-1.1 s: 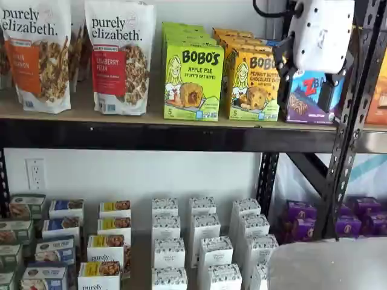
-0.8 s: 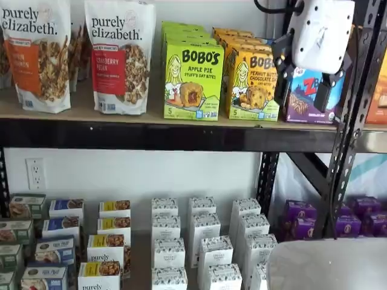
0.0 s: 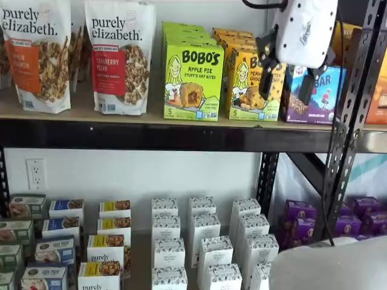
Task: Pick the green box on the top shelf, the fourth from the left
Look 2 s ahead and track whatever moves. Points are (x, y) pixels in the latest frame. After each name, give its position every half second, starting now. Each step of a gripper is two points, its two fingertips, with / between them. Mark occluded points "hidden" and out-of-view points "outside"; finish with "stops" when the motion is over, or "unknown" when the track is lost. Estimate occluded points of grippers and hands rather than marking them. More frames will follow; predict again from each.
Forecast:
white gripper with black fingers: (264, 98)/(303, 104) (242, 88)/(282, 95) (224, 76)/(263, 82) (209, 68)/(246, 73) (198, 62)/(235, 66)

